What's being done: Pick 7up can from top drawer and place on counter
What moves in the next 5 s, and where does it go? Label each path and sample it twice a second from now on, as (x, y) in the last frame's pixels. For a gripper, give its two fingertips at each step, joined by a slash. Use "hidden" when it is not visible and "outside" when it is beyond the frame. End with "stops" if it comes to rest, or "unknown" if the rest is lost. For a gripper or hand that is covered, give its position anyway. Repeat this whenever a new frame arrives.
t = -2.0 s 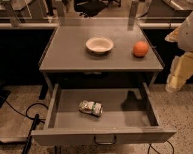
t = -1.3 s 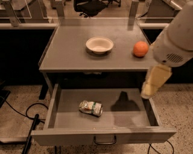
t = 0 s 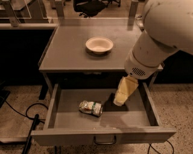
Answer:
robot gripper with yellow fingers: (118, 103)/(127, 67) (108, 107)/(117, 73) (99, 110)/(108, 80) (91, 114)/(100, 86) (89, 117)/(98, 90) (86, 121)/(96, 94) (84, 124)/(94, 97) (84, 123)/(94, 97) (85, 123)/(95, 98) (86, 124)/(96, 98) (87, 124)/(97, 99)

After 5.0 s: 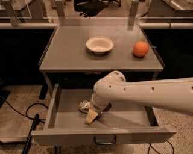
7up can: (91, 108) (90, 109) (90, 109) (90, 104) (90, 96) (89, 85) (89, 80) (87, 67) (85, 56) (77, 54) (69, 52)
robot gripper with yellow fingers: (87, 124)/(97, 99) (90, 118)/(96, 103) (90, 116)/(95, 104) (90, 112)/(95, 100) (90, 104)/(94, 92) (89, 94)/(94, 81) (89, 90)/(93, 76) (87, 77)/(92, 64) (85, 65)/(90, 52) (77, 63)/(82, 50) (69, 60)/(74, 48)

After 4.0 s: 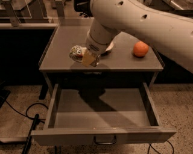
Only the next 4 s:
7up can: (85, 56) (77, 54) (69, 52) (62, 50) (59, 51) (59, 52) (60, 52) stops
robot gripper with yellow fingers: (85, 65)/(90, 52) (77, 63)/(82, 50) (69, 60)/(74, 48) (63, 59)/(67, 47) (60, 59)/(64, 48) stops

